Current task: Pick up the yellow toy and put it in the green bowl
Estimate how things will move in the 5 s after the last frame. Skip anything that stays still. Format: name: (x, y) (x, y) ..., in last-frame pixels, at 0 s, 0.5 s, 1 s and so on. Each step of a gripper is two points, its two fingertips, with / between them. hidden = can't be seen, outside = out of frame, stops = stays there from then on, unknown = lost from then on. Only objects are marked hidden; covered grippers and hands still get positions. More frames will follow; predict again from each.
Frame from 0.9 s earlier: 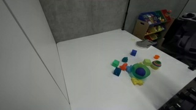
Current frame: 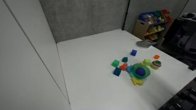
dark blue ball: (140, 72) (140, 72) (140, 72) (140, 72) (140, 72) (140, 72) (140, 72) (140, 72) (140, 71) (139, 69) (136, 69)
gripper: outside (185, 53)/(180, 58) (171, 64)/(165, 68) (165, 76)/(157, 79) (163, 76)/(156, 80) (157, 78)/(150, 81) (151, 79)/(144, 82) (148, 81)/(141, 84) (145, 81)/(139, 85) (141, 81)/(138, 84) (138, 83)/(136, 85)

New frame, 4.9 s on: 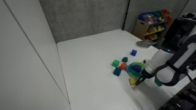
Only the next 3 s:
yellow toy: (135, 81) (133, 76) (135, 69) (138, 65) (140, 65) stops
gripper: (139, 82)/(137, 85) (137, 80)/(135, 82) (139, 70)/(136, 72) (143, 65)/(139, 67) (146, 66)/(139, 69) (149, 66)/(142, 68) (160, 59)/(151, 62)

